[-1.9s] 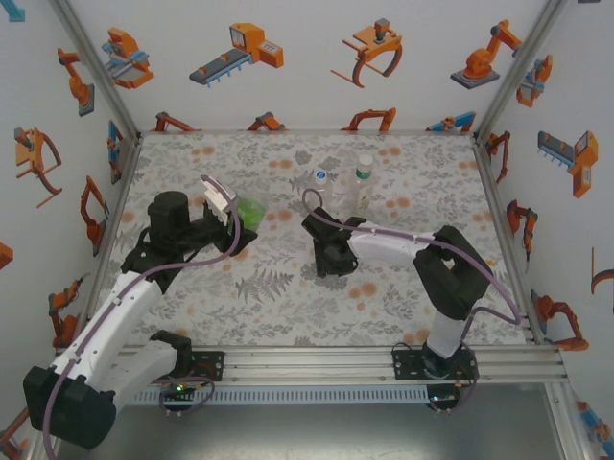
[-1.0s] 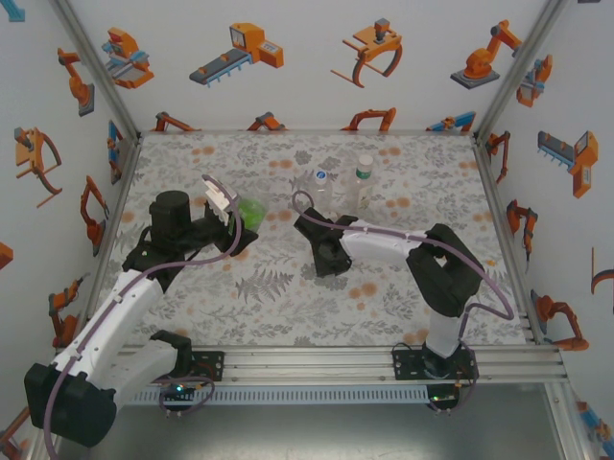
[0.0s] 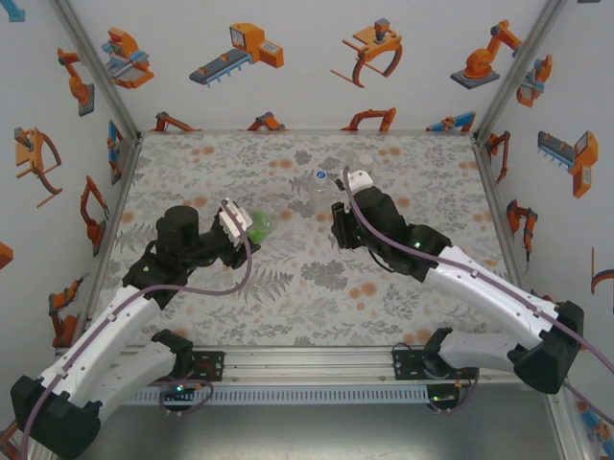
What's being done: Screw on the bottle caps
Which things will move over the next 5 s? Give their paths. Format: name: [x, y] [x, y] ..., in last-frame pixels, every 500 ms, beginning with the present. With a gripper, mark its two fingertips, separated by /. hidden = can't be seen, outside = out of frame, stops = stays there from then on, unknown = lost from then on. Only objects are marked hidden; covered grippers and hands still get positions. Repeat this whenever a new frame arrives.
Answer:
clear bottle with green label: [261, 223] [270, 228] [271, 233] [274, 240] [277, 247] [279, 250] [279, 252] [277, 256] [276, 259] [272, 259] [270, 253]
translucent white bottle cap: hidden hidden hidden [320, 236] [312, 240] [306, 243] [304, 246] [301, 249] [298, 252] [294, 250] [291, 242]
robot's left gripper: [254, 219]/[265, 237] [261, 224]/[269, 245] [262, 229]/[269, 249] [267, 234]/[273, 255] [273, 241]/[277, 263] [274, 243]/[277, 264] [274, 246]/[277, 268] [276, 252]/[277, 274] [278, 258]/[278, 280] [269, 249]/[272, 270] [267, 246]/[272, 266]
robot's right gripper: [331, 214]/[343, 209] [339, 210]/[351, 203] [336, 204]/[348, 196] [318, 225]/[324, 211] [300, 242]/[303, 227] [294, 245]/[296, 231] [293, 249]/[294, 234] [292, 257]/[291, 242] [292, 263]/[291, 248] [289, 231]/[297, 229] [292, 222]/[304, 229]

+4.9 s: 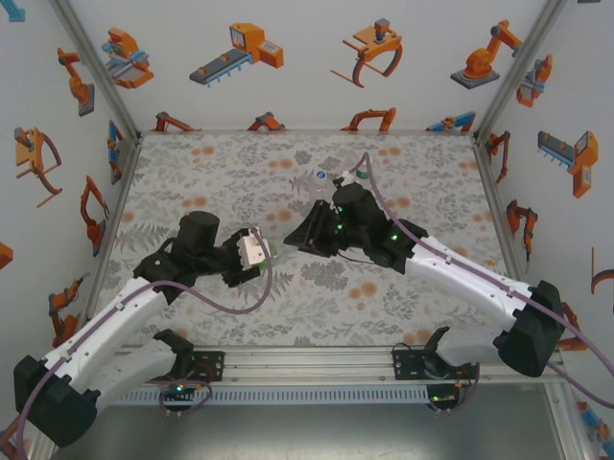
translucent white bottle cap: [290, 242] [298, 240] [302, 248] [300, 249] [296, 249] [291, 244] [295, 243] [301, 246] [303, 247] [300, 246] [297, 245]
robot's right gripper: [294, 225]/[303, 230] [294, 209]/[311, 199] [291, 258]/[288, 227] [287, 261]/[283, 241] [285, 258]/[283, 242] [288, 220]/[297, 219] [293, 211]/[306, 212] [287, 244]/[294, 226] [292, 256]/[294, 236] [292, 254]/[293, 240] [295, 230]/[304, 226]

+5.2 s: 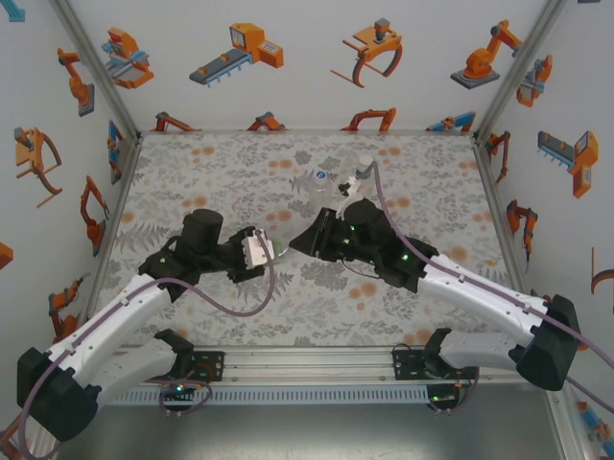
clear bottle with green label: [274, 250] [280, 249] [288, 255] [297, 260] [300, 257] [303, 249] [301, 239] [289, 212] [281, 196] [279, 193] [278, 192]
translucent white bottle cap: [296, 244] [301, 241] [308, 246] [314, 250] [316, 243] [317, 232] [302, 218] [285, 191] [277, 176] stops
robot's left gripper: [272, 244]/[275, 265] [276, 243]/[279, 264] [296, 243]/[292, 266] [309, 258]/[298, 281] [309, 253]/[301, 278] [307, 234]/[303, 273] [264, 205]/[279, 244] [233, 210]/[258, 238] stops
robot's right gripper: [299, 226]/[308, 228] [300, 212]/[315, 211] [301, 231]/[310, 206] [308, 252]/[307, 227] [309, 246]/[309, 227] [307, 226]/[311, 209] [291, 212]/[298, 200] [273, 181]/[281, 173] [268, 159]/[276, 153] [265, 160]/[275, 153] [264, 150]/[276, 139]

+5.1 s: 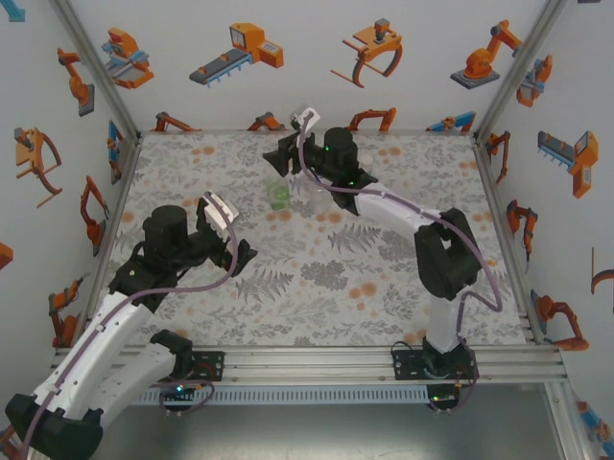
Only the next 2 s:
robot's left gripper: [236, 211]/[260, 240] [207, 204]/[241, 217] [180, 223]/[216, 225] [178, 219]/[212, 218] [176, 214]/[208, 212]
robot's right gripper: [266, 143]/[278, 131] [331, 154]/[360, 138] [389, 206]/[424, 199] [413, 218]/[446, 218] [413, 217]/[446, 220]

